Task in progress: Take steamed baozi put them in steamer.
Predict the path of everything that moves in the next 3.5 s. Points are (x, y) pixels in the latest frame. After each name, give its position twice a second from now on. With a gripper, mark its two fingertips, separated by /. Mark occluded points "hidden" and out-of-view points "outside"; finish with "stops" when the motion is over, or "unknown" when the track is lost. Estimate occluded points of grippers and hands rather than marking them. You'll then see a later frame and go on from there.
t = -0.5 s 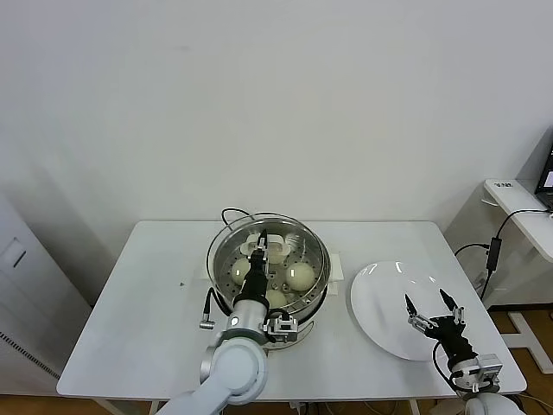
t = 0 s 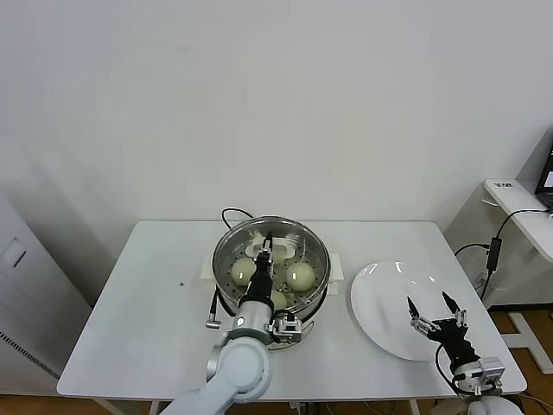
robot's left gripper: (269, 233)/(269, 235) (272, 236)/(272, 238) (268, 237)/(269, 241) (264, 235)/(270, 255) (238, 216)/(268, 244) (161, 234)/(196, 245) (147, 268)/(180, 274) (144, 275)/(176, 280)

